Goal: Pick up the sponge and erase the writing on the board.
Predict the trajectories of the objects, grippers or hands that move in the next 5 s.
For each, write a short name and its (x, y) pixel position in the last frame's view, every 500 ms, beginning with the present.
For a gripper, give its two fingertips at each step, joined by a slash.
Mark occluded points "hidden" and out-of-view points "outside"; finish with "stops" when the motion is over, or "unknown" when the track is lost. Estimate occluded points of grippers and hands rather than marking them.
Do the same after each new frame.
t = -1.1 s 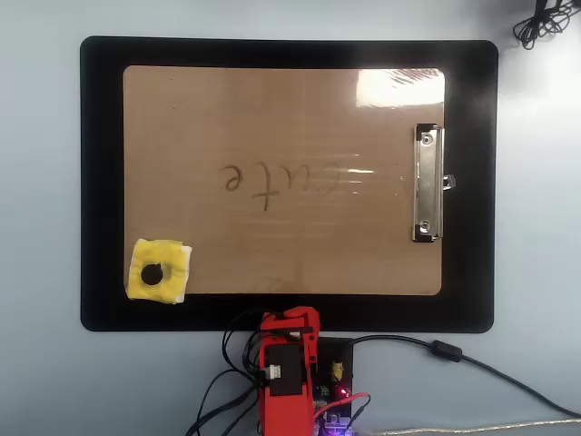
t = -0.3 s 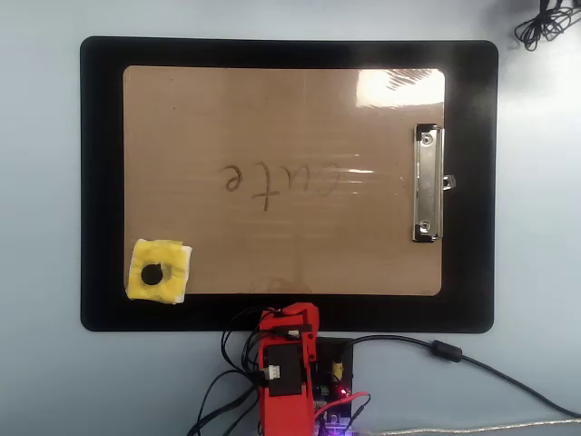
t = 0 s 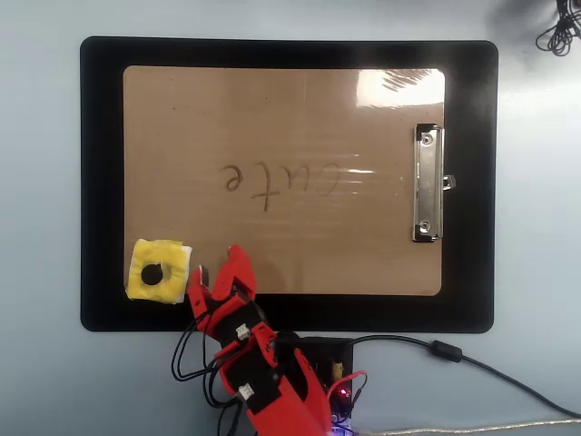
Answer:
yellow sponge with black knob: (159, 271) (159, 271) (159, 271) (159, 271) (174, 263) (200, 250) (229, 237) (269, 221) (304, 200) (324, 162) (349, 136)
red robot gripper: (201, 267)/(232, 247) (132, 292)/(160, 259) (126, 293)/(150, 260) (135, 277)/(158, 245) (154, 260)/(176, 235) (182, 243)/(199, 226) (213, 225)/(227, 216) (260, 204)/(273, 201) (302, 180)/(315, 181) (324, 139)/(336, 141) (350, 113)/(362, 115)

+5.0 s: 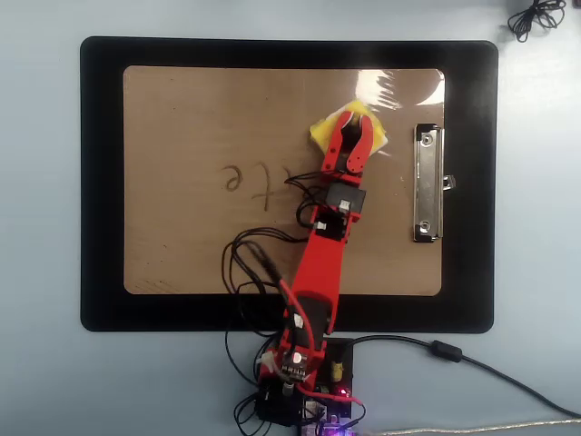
yellow sponge with black knob: (349, 136) (311, 189) (287, 186) (271, 154) (253, 159) (234, 163) (214, 174) (192, 215) (170, 249) (158, 263) (158, 263)
red robot gripper: (350, 113)/(362, 115) (309, 168)/(322, 169) (283, 165)/(296, 165) (265, 134)/(279, 132) (244, 138)/(258, 136) (222, 143)/(237, 139) (200, 155)/(215, 150) (175, 200)/(189, 191) (149, 238)/(162, 226) (135, 245)/(156, 230) (137, 233)/(172, 214)

